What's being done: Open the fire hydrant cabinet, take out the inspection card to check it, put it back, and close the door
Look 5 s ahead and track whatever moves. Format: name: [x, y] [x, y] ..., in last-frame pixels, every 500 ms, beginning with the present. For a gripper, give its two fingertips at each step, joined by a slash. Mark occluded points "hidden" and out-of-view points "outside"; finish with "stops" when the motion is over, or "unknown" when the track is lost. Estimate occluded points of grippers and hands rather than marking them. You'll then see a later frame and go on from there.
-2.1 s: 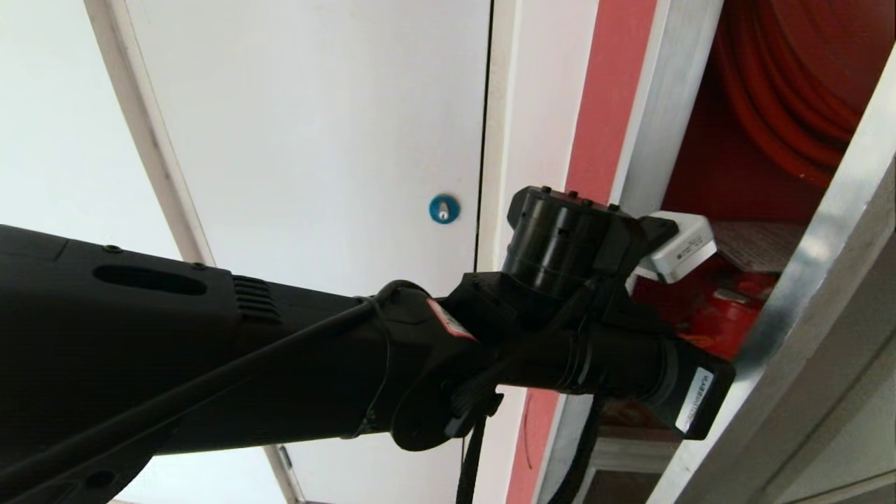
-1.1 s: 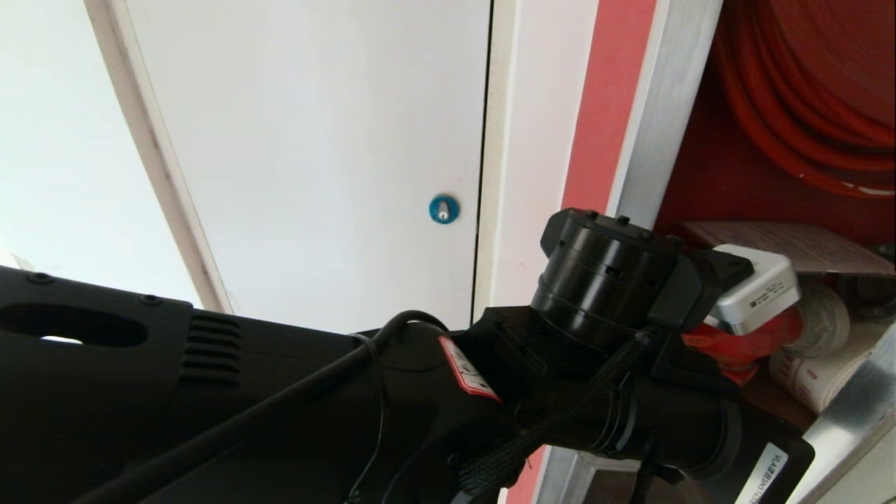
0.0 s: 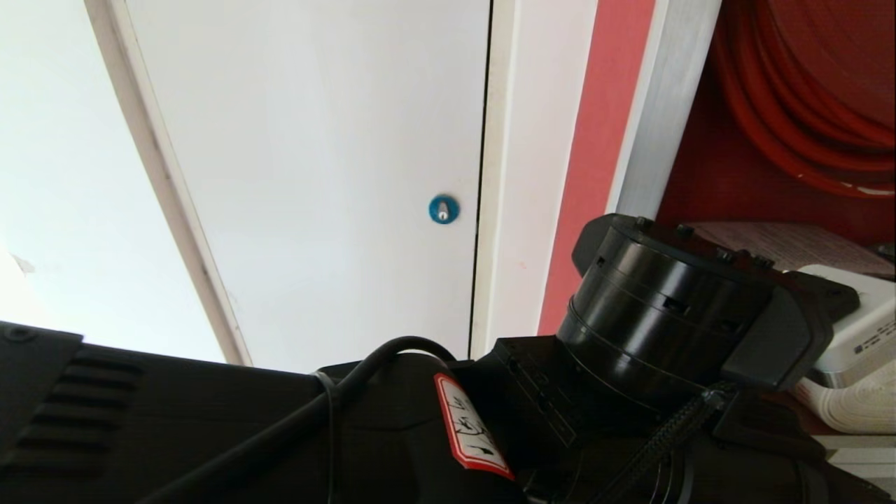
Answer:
left gripper: outside outside [609, 381]/[606, 389] [521, 363]/[519, 371] [398, 356]/[398, 363] [297, 367]/[298, 375] [195, 378]/[199, 387] [110, 396]/[116, 406] [32, 381]/[41, 391] outside outside

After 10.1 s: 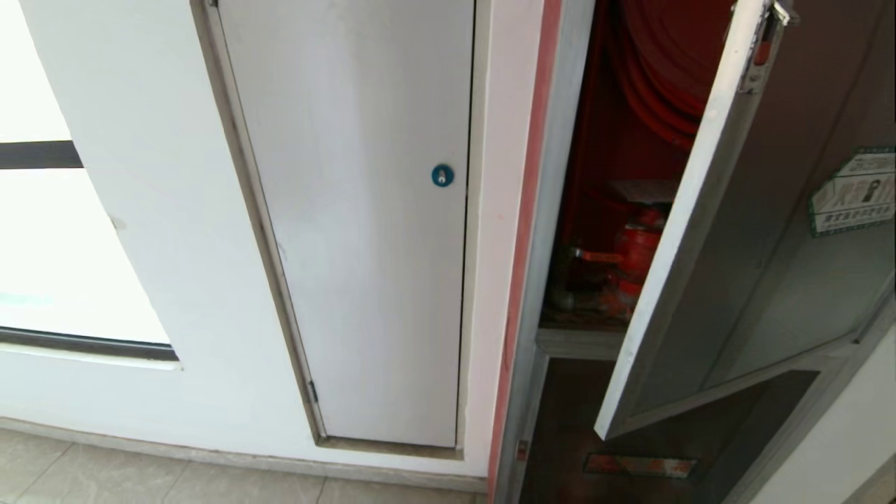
metal-framed glass cabinet door: [774, 207] [765, 196] [756, 184] [748, 174] stops
right gripper: outside outside outside outside outside outside outside outside outside [660, 250]/[667, 245] [613, 206]/[621, 203]

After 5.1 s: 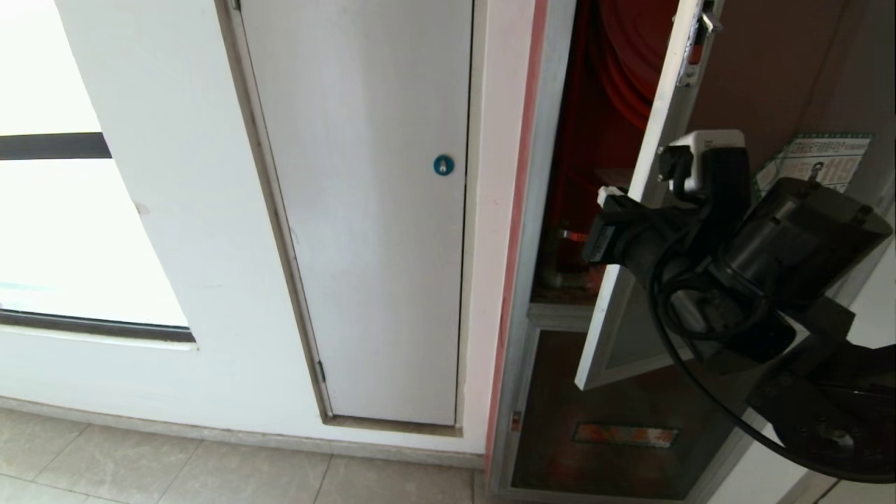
metal-framed glass cabinet door: [748, 174] [748, 174] [748, 174] [748, 174] [750, 174] [755, 180] [764, 189] [772, 198] [786, 212] [799, 230] [806, 248]
right gripper: [601, 195]/[609, 192] [600, 188]/[610, 185] [605, 185]/[615, 183] [618, 185]/[628, 184] [629, 188]/[638, 187] [639, 191]/[649, 189] [660, 195]/[670, 192] [686, 197]/[696, 194] [727, 198]/[738, 194] [769, 200]/[781, 196] [798, 200]/[810, 196]

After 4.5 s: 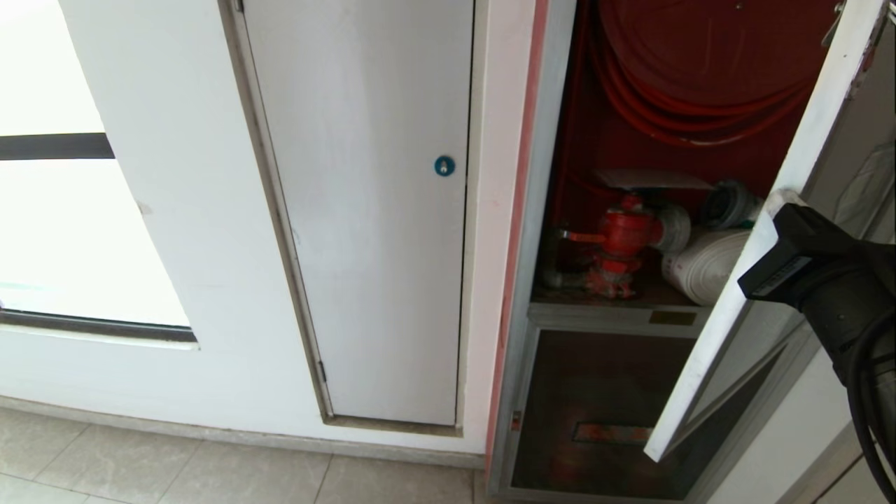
metal-framed glass cabinet door: [801, 231] [806, 249] [817, 307] [828, 364] [840, 367] [852, 369] [856, 362] [859, 355] [861, 348] [862, 344] [863, 339]
right gripper: [771, 200]/[783, 196] [800, 200]/[811, 196] outside outside outside outside outside outside outside outside outside

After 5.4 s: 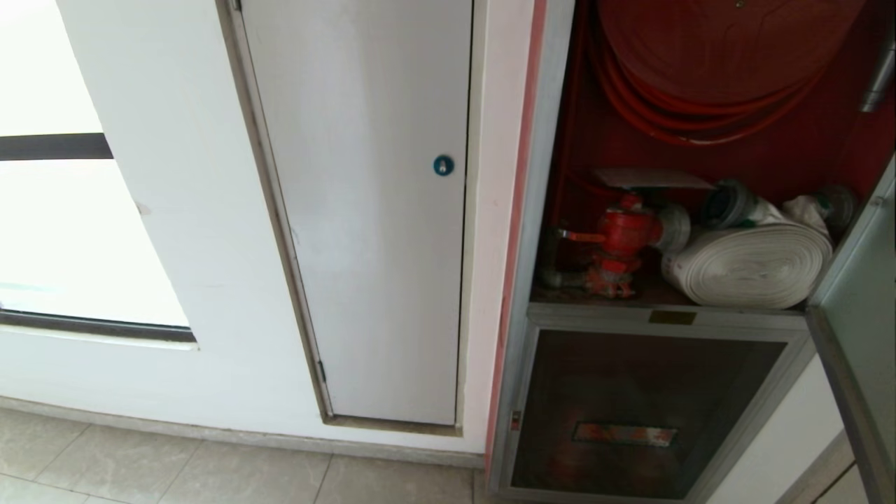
metal-framed glass cabinet door: [864, 336] [864, 335] [864, 334] [864, 333] [865, 331] [865, 328] [866, 324] [866, 319] stops

